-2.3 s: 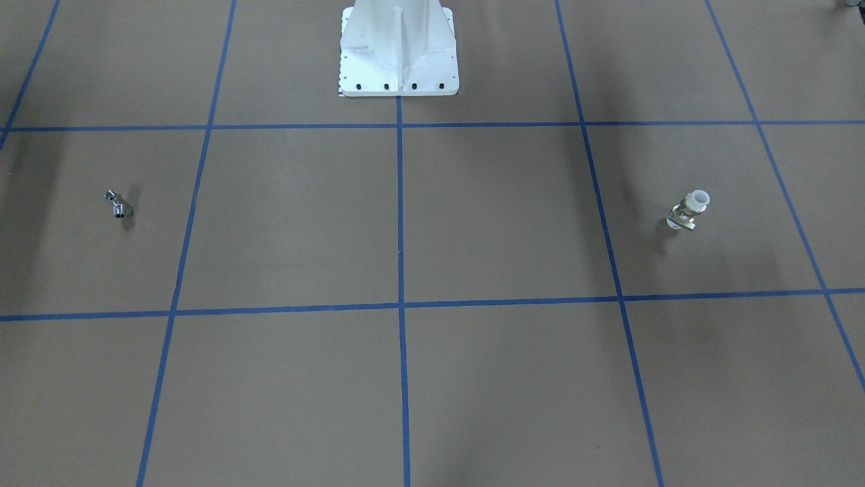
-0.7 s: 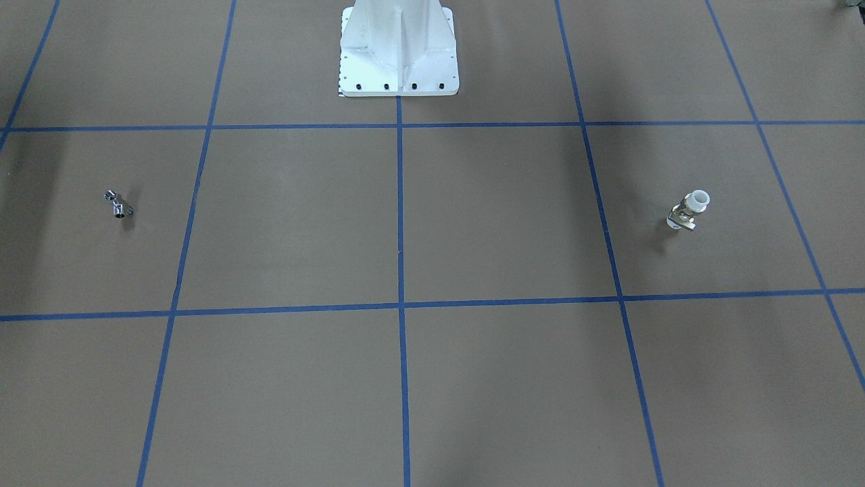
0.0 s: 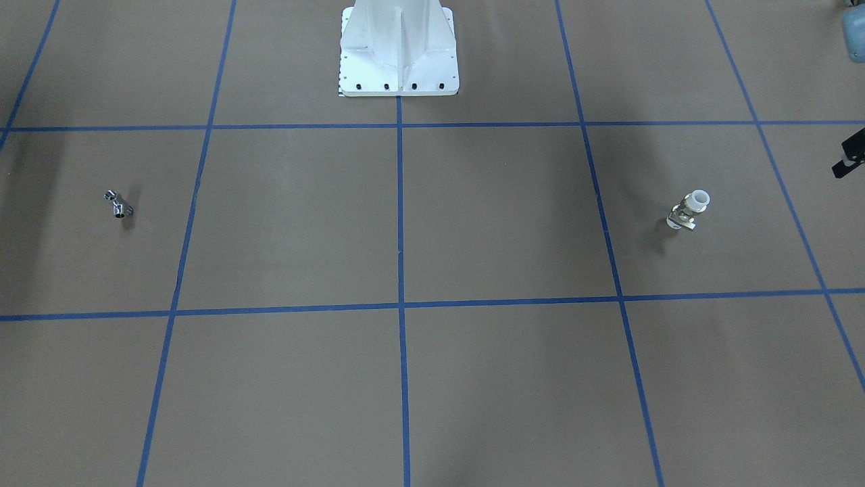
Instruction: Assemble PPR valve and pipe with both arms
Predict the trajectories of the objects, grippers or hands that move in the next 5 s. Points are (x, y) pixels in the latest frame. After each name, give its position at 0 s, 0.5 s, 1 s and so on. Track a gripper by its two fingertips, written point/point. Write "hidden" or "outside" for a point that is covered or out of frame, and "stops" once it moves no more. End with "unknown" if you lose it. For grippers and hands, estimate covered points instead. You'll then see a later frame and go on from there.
robot's left gripper: outside/(837, 174) (796, 203)/(746, 193) (727, 208)/(681, 203) (719, 212)/(673, 210) (714, 209)/(669, 206) (709, 206)/(666, 201) (711, 205)/(667, 200) (711, 206)/(668, 200) (710, 207)/(667, 201) (703, 207)/(674, 203) (697, 207)/(676, 204)

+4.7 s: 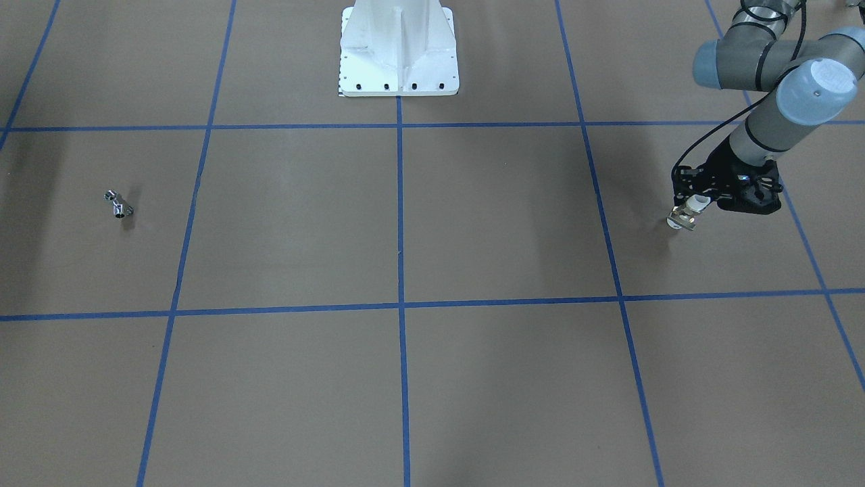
white PPR valve with handle: (688, 211) (674, 219) (640, 227) (564, 234) (487, 241) (422, 246) (412, 243) (402, 240) stops
robot's left gripper: (699, 206)/(677, 204) (693, 208)/(671, 206) (664, 222)/(642, 219) (585, 220)/(562, 220) (492, 225)/(469, 226) (432, 235)/(409, 236) (419, 232)/(396, 233) (418, 232)/(395, 232) (417, 231)/(394, 231) (415, 231)/(391, 231) (424, 228)/(378, 228)

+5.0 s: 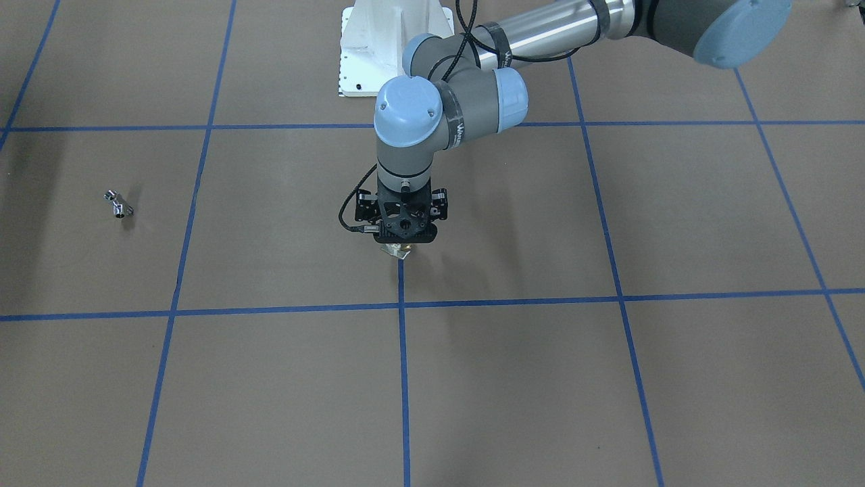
small chrome pipe fitting: (119, 204) (119, 204) (119, 204) (119, 204) (119, 204) (119, 204) (119, 204) (119, 204) (119, 204) (122, 205) (135, 211)
robot's left gripper: (423, 228)/(379, 228) (470, 222)/(418, 221) (631, 205)/(575, 194) (823, 184)/(765, 165) outside/(841, 128) stops
robot's right gripper: outside outside outside outside outside (66, 189)/(15, 195) (118, 193)/(70, 199) (135, 197)/(91, 203) (127, 202)/(106, 205) (124, 201)/(107, 204) (138, 207)/(125, 209)

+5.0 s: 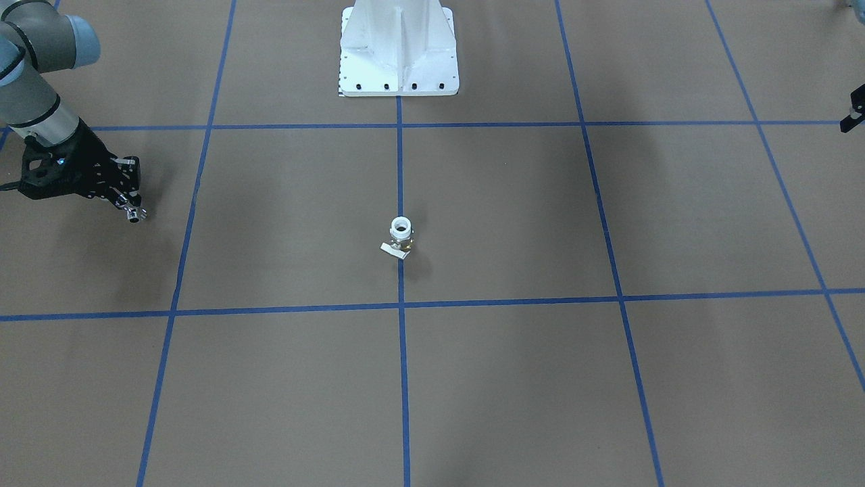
small chrome pipe fitting: (132, 210) (167, 227) (220, 234) (301, 231) (382, 228) (401, 225) (401, 223) (401, 221) (401, 218) stops
robot's left gripper: outside/(844, 129) outside/(849, 135) outside outside stops
robot's right gripper: (136, 206)/(122, 208) (173, 224)/(159, 227) (225, 227)/(210, 230) (318, 214)/(301, 215) (406, 232)/(390, 231) (411, 233)/(395, 231) (411, 224)/(396, 222) (412, 221)/(396, 219) (409, 215)/(394, 213) stops

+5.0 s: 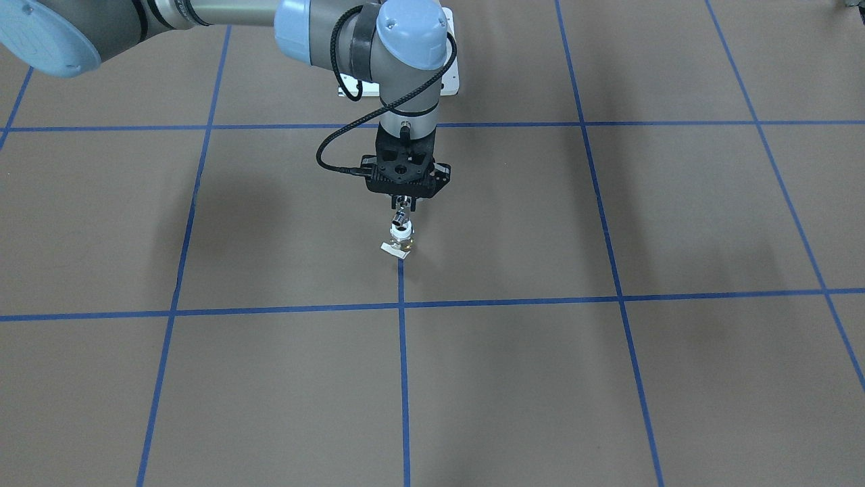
robot's right gripper: (411, 211)/(396, 209) (411, 210)/(396, 208) (410, 210)/(395, 209) (408, 214)/(393, 212) (407, 215)/(392, 213) (408, 215)/(393, 213) (408, 216)/(393, 214) (407, 218)/(392, 216) (405, 219)/(390, 217) (422, 217)/(372, 212) (419, 222)/(365, 219)

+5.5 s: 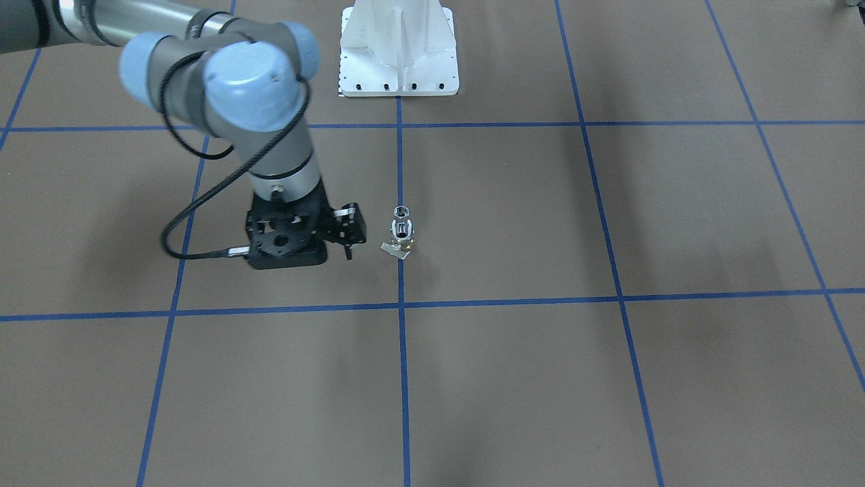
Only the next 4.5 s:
robot's right gripper: (346, 258)/(287, 262) (172, 291)/(109, 305) (9, 278)/outside outside outside outside stops

